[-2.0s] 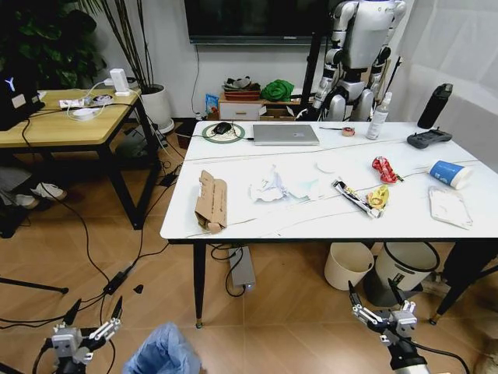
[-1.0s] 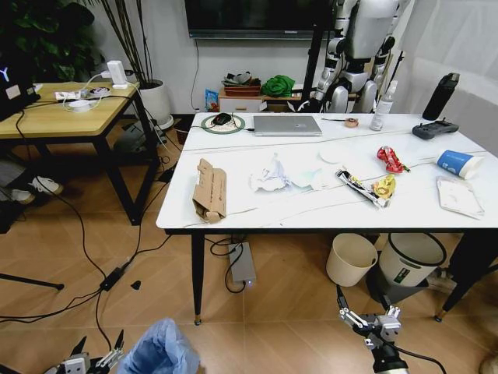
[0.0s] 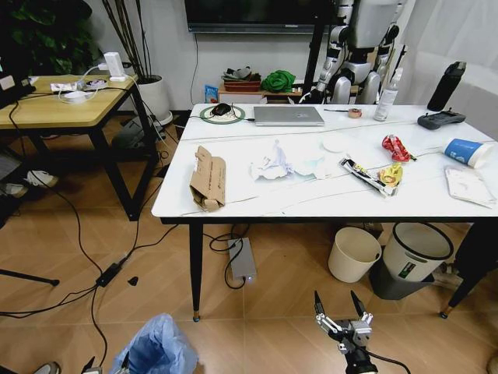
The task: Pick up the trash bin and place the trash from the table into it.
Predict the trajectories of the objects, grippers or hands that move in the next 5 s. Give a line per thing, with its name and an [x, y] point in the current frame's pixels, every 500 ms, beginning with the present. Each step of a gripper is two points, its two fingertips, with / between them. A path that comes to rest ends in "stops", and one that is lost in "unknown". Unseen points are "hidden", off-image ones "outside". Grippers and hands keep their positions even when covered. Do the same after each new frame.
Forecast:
trash bin with blue liner: [154, 354] [152, 352] [150, 351] [148, 349] [147, 348] [146, 347] [146, 347] [147, 347] [151, 349] [166, 346] [178, 339]
flattened brown cardboard box: [208, 179] [207, 174] [206, 168] [205, 160] [204, 155] [204, 151] [203, 149] [203, 149] [203, 149] [204, 151] [205, 156]
long black and white snack wrapper: [368, 178] [371, 172] [373, 166] [377, 159] [379, 154] [380, 151] [381, 149] [381, 149] [381, 149] [380, 151] [378, 156]
crumpled white paper: [271, 164] [272, 158] [272, 152] [273, 145] [273, 140] [274, 137] [274, 134] [274, 134] [274, 134] [274, 136] [273, 141]
light blue face mask: [309, 168] [310, 162] [312, 156] [314, 149] [315, 144] [315, 141] [316, 139] [316, 139] [316, 139] [315, 141] [314, 146]
robot's left gripper: [94, 359]/[125, 353] [95, 365]/[126, 359] [90, 361]/[121, 357] [91, 360]/[122, 356] [91, 359]/[122, 355] [92, 357]/[123, 352] [101, 362]/[125, 359] [102, 360]/[111, 358] [109, 360]/[109, 360] [125, 346]/[125, 346] [152, 332]/[152, 332]
robot's right gripper: [349, 293]/[318, 295] [350, 297]/[319, 298] [351, 297]/[319, 298] [351, 298]/[320, 299] [352, 298]/[320, 300] [352, 298]/[320, 299] [352, 298]/[321, 299] [351, 297]/[319, 299] [351, 297]/[320, 299] [352, 298]/[320, 299] [356, 301]/[324, 302]

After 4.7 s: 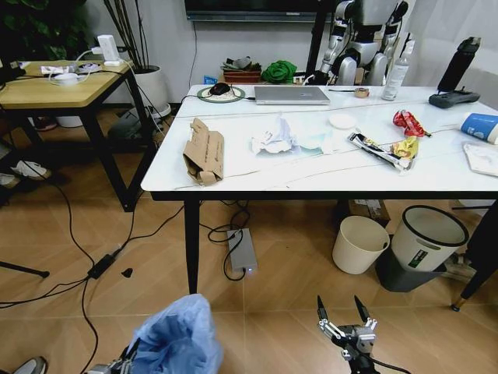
trash bin with blue liner: [174, 344] [181, 336] [188, 329] [193, 328] [194, 327] [194, 327] stops
flattened brown cardboard box: [204, 152] [205, 159] [206, 167] [208, 174] [208, 180] [209, 185] [210, 191] [211, 196] [211, 201] [212, 206] [213, 210]
long black and white snack wrapper: [380, 152] [377, 159] [374, 165] [370, 172] [368, 177] [365, 183] [363, 188] [361, 193] [358, 198] [356, 203] [354, 207]
crumpled white paper: [274, 137] [273, 144] [272, 151] [271, 158] [270, 164] [270, 170] [269, 175] [269, 181] [268, 186] [268, 191] [267, 195]
light blue face mask: [315, 142] [314, 149] [312, 155] [310, 162] [308, 168] [307, 173] [306, 178] [304, 184] [303, 189] [302, 193] [301, 198]
robot's left gripper: [138, 340]/[138, 341] [150, 326]/[150, 326] [142, 318]/[143, 318] [149, 319]/[149, 319] [149, 317]/[149, 317] [150, 316]/[150, 316] stops

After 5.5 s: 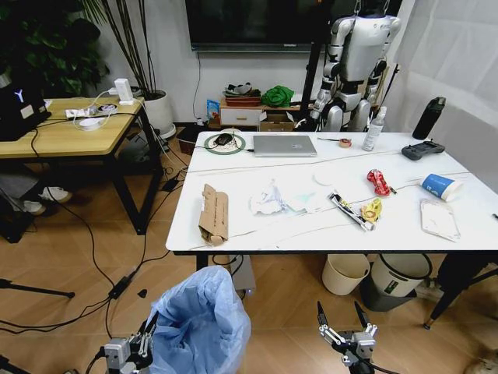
trash bin with blue liner: [199, 326] [197, 325] [199, 322] [200, 322] [198, 323] [196, 321] [186, 319] [172, 319] [167, 320] stops
robot's left gripper: [154, 315]/[154, 315] [154, 312]/[154, 312] [153, 308]/[153, 308] [155, 308]/[155, 308] [156, 309]/[156, 309] [149, 314]/[149, 314] [146, 307]/[146, 306] [126, 318]/[126, 318] [121, 317]/[122, 317] [122, 311]/[122, 311] [124, 309]/[124, 309]
robot's right gripper: [353, 304]/[321, 306] [353, 304]/[322, 306] [354, 304]/[322, 306] [354, 305]/[323, 306] [355, 305]/[323, 307] [353, 304]/[321, 304] [349, 266]/[317, 268] [301, 207]/[272, 207] [247, 205]/[220, 207] [216, 223]/[190, 231] [211, 227]/[200, 231]

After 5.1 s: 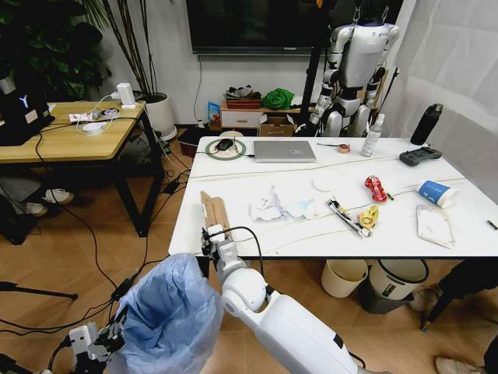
trash bin with blue liner: [167, 316] [173, 316] [172, 314] [174, 311] [183, 313] [186, 311] [185, 309] [184, 309] [184, 308] stops
flattened brown cardboard box: [216, 221] [205, 209] [168, 240] [156, 291] [171, 320] [175, 319] [174, 317] [172, 317] [173, 316] [174, 314] [175, 312]
long black and white snack wrapper: [349, 218] [349, 218] [349, 218] [349, 218] [349, 218] [349, 218] [349, 218] [345, 217] [312, 202] [260, 198] [174, 243]
robot's left gripper: [124, 309]/[124, 309] [131, 307]/[131, 307] [131, 304]/[131, 304] [131, 298]/[131, 298] [138, 301]/[138, 301] [142, 298]/[142, 298] [141, 295]/[141, 295] [139, 295]/[139, 295] [139, 296]/[139, 296] [141, 293]/[141, 293] [141, 291]/[141, 290]
robot's right gripper: [212, 228]/[203, 231] [220, 223]/[220, 223] [180, 249]/[180, 249] [173, 301]/[169, 305] [231, 236]/[209, 245] [352, 216]/[325, 221] [369, 223]/[345, 226] [357, 229]/[350, 230] [354, 223]/[354, 223] [259, 221]/[259, 221] [191, 281]/[191, 281]

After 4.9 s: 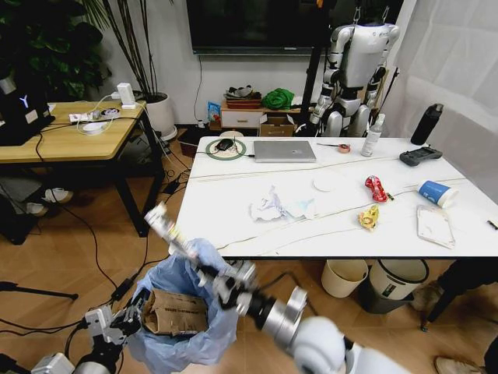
long black and white snack wrapper: [176, 238] [164, 266] [182, 281] [191, 288] stops
crumpled white paper: [267, 206] [267, 206] [267, 206] [267, 206] [267, 206] [265, 208] [239, 230] [206, 258] [174, 285] [186, 296] [198, 308]
robot's right gripper: [199, 268]/[198, 268] [187, 289]/[187, 290] [208, 271]/[193, 285] [269, 197]/[243, 204] [273, 192]/[254, 197] [274, 202]/[267, 204] [273, 200]/[273, 200] [233, 196]/[233, 196] [190, 266]/[189, 267] [233, 224]/[217, 235] [328, 195]/[303, 195]

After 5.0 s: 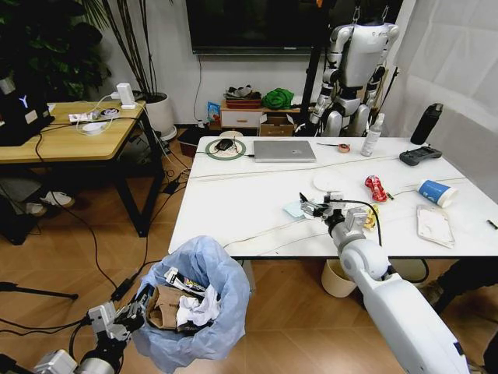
light blue face mask: [300, 209] [300, 209] [277, 213] [249, 218] [221, 223] [211, 243] [205, 266] [198, 289] stops
robot's right gripper: [328, 195]/[303, 195] [316, 202]/[296, 199] [299, 205]/[292, 205] [295, 205]/[295, 205] [234, 202]/[234, 202] [190, 276]/[190, 277] [216, 265]/[201, 279] [226, 262]/[200, 288] [276, 210]/[250, 221] [317, 187]/[291, 191] [325, 167]/[302, 171]

